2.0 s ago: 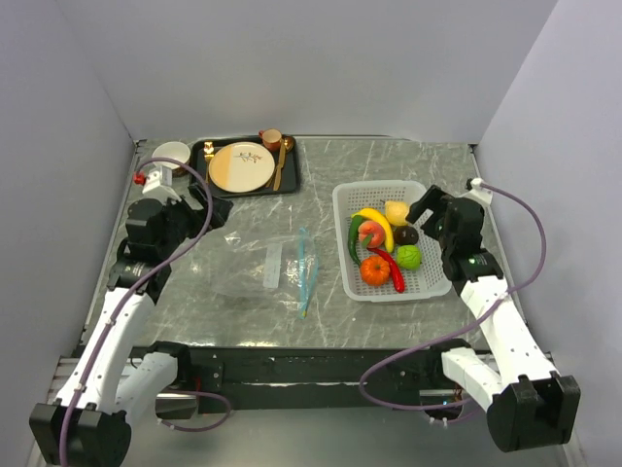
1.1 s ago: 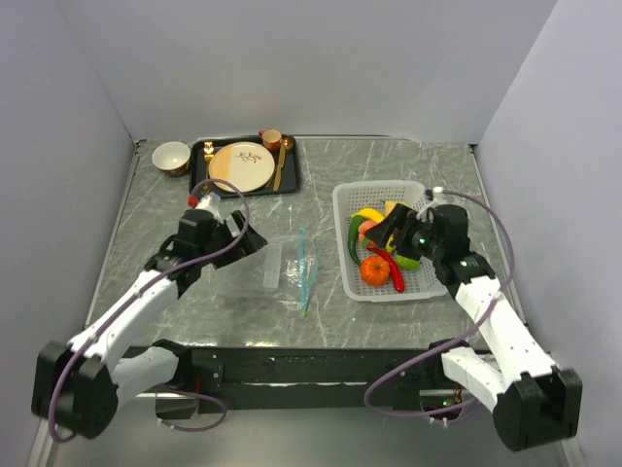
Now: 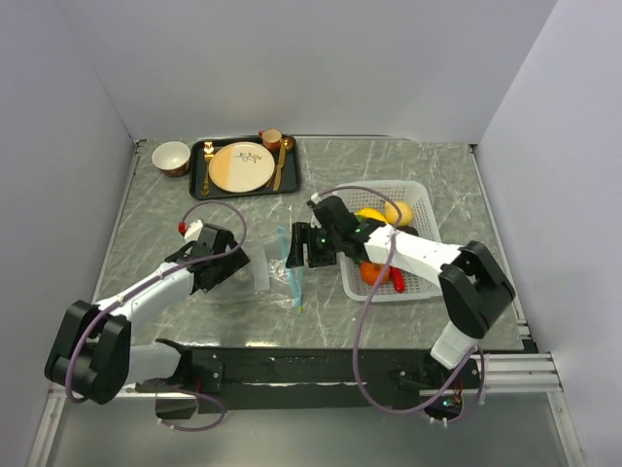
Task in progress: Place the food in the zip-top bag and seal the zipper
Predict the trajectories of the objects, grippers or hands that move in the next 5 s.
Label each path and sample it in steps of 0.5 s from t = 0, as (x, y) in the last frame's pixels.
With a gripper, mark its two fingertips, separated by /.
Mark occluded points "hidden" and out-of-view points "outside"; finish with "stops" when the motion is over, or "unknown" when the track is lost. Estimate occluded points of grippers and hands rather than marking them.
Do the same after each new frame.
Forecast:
clear zip-top bag with blue zipper: (252, 270) (252, 270) (251, 270) (251, 253) (252, 244) (256, 245) (256, 243) (256, 241) (253, 239) (245, 236) (240, 233)
robot's left gripper: (217, 279)/(243, 261) (219, 276)/(245, 257) (222, 272)/(248, 254) (225, 245)/(253, 232) (262, 247)/(292, 248) (268, 248)/(298, 253) (270, 245)/(300, 249) (272, 249)/(296, 251) (279, 248)/(279, 248) (265, 245)/(265, 245) (262, 240)/(262, 240)
robot's right gripper: (287, 265)/(308, 264) (284, 259)/(306, 260) (288, 255)/(292, 255) (291, 240)/(291, 240) (289, 231)/(289, 231) (288, 227)/(288, 227) (287, 229)/(287, 229) (285, 225)/(285, 225) (280, 225)/(288, 227) (295, 231)/(307, 235) (282, 229)/(293, 234)

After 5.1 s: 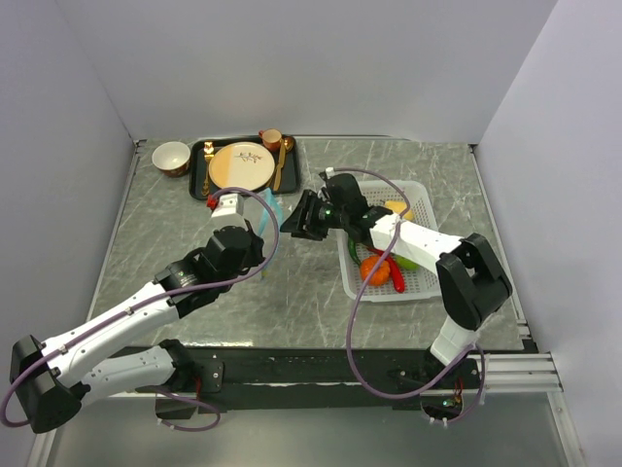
clear zip-top bag with blue zipper: (239, 233) (240, 233) (240, 234) (241, 237) (265, 237) (262, 242) (265, 253) (265, 256) (265, 256) (262, 254) (258, 247)
robot's left gripper: (262, 240)/(262, 240) (262, 240)/(262, 240) (263, 241)/(263, 241) (263, 246)/(263, 246) (265, 251)/(265, 251) (254, 252)/(284, 246) (218, 219)/(248, 204) (221, 230)/(247, 213) (224, 240)/(241, 227) (238, 227)/(238, 227) (215, 223)/(215, 223)
robot's right gripper: (280, 228)/(291, 233) (285, 229)/(295, 235) (283, 226)/(293, 232) (280, 229)/(280, 229) (314, 231)/(314, 231) (309, 235)/(309, 235) (309, 239)/(309, 239) (311, 243)/(311, 243) (311, 244)/(311, 244) (308, 246)/(308, 246) (316, 244)/(316, 244)

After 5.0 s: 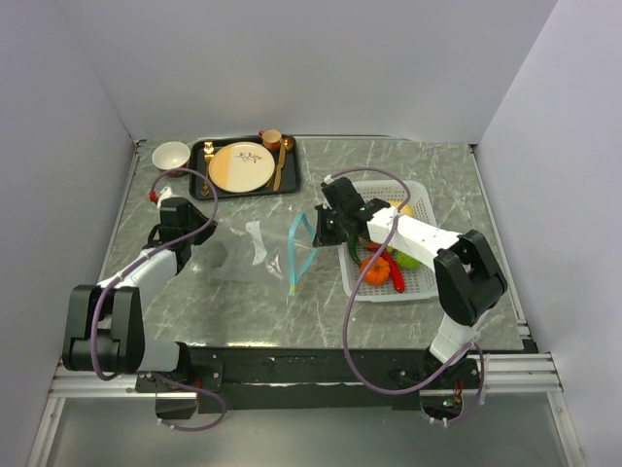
clear zip-top bag with blue zipper: (258, 247) (259, 251) (260, 256) (264, 250) (268, 246) (268, 244) (263, 241) (265, 240) stops
small orange pumpkin: (375, 270) (375, 270) (375, 270) (375, 270) (375, 270) (375, 270) (375, 270) (375, 270) (375, 270) (375, 270) (368, 259)
robot's left gripper: (215, 223)/(215, 223) (205, 231)/(225, 216) (229, 217)/(254, 207) (273, 248)/(302, 246) (283, 257)/(310, 256) (287, 254)/(297, 253) (283, 246)/(285, 246) stops
robot's right gripper: (316, 244)/(316, 244) (312, 245)/(312, 245) (302, 236)/(302, 236) (310, 232)/(310, 232) (309, 228)/(309, 228) (310, 226)/(310, 226) (316, 230)/(324, 233) (351, 217)/(377, 226) (364, 259)/(393, 269) (360, 266)/(390, 275) (362, 258)/(387, 266)

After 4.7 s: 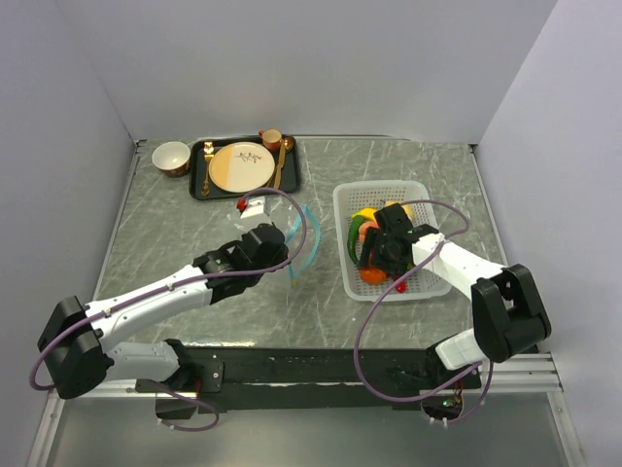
small orange pumpkin: (373, 270) (364, 249) (328, 243) hidden hidden hidden (234, 240) (232, 239) hidden hidden hidden
peach with green leaf: (371, 234) (371, 234) hidden hidden hidden (371, 234) (372, 235) (373, 235) (370, 231) (367, 225) (366, 223)
robot's left gripper: (285, 249)/(287, 248) (285, 249)/(286, 248) (290, 249)/(291, 249) (286, 243)/(288, 243) (270, 236)/(271, 236) (269, 238)/(271, 238) (278, 243)/(278, 243) (275, 242)/(275, 242) stops
robot's right gripper: (362, 267)/(386, 273) (357, 242)/(381, 250) (314, 238)/(336, 243) (285, 237)/(310, 240) (307, 215)/(336, 219) (349, 230)/(378, 240) (364, 239)/(393, 248) (359, 233)/(387, 242) (366, 234)/(376, 237) (357, 225)/(384, 234) (356, 224)/(376, 230)

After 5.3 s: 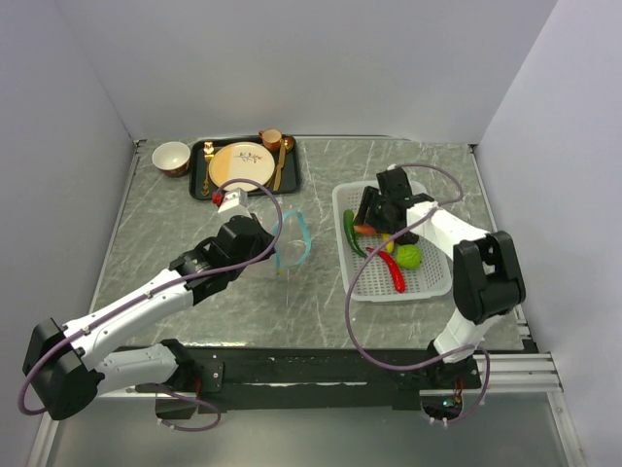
clear zip-top bag with blue zipper: (259, 242) (260, 242) (261, 242) (262, 242) (262, 242) (263, 241) (264, 240) (267, 244) (271, 242) stops
peach with green leaf: (366, 223) (346, 224) (309, 235) (270, 248) (259, 253) (260, 252) (260, 251) (264, 255) (268, 253) (270, 253) (273, 253)
robot's left gripper: (274, 238)/(274, 238) (275, 239)/(275, 239) (276, 237)/(276, 237) (273, 235)/(273, 235) (272, 236)/(272, 236) (272, 239)/(272, 239) (272, 231)/(272, 231) (277, 238)/(277, 238) (281, 233)/(281, 233) (283, 234)/(283, 234) (290, 236)/(290, 236)
robot's right gripper: (357, 223)/(376, 229) (356, 216)/(375, 223) (301, 239)/(318, 242) (278, 235)/(304, 237) (363, 207)/(392, 220) (387, 227)/(416, 240) (392, 209)/(422, 225) (398, 231)/(429, 244) (399, 238)/(430, 252) (403, 242)/(434, 257) (402, 244)/(432, 258)

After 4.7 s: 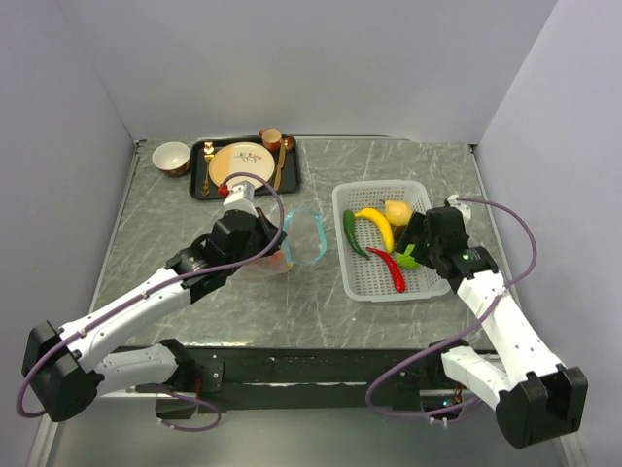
round bumpy green fruit: (408, 257) (408, 257) (408, 257) (408, 257) (406, 241) (353, 239) (311, 249) (306, 257) stops
robot's left gripper: (285, 233)/(285, 233) (292, 237)/(292, 237) (291, 237)/(291, 237) (291, 237)/(291, 237) (291, 239)/(291, 239) (296, 242)/(296, 242) (295, 239)/(295, 239) (290, 234)/(290, 234) stops
robot's right gripper: (402, 244)/(433, 258) (398, 246)/(427, 259) (398, 251)/(424, 262) (398, 253)/(421, 262) (403, 236)/(423, 246) (347, 236)/(365, 242) (295, 246)/(313, 249) (339, 220)/(368, 229) (389, 242)/(420, 255) (387, 239)/(416, 251) (397, 238)/(419, 247)

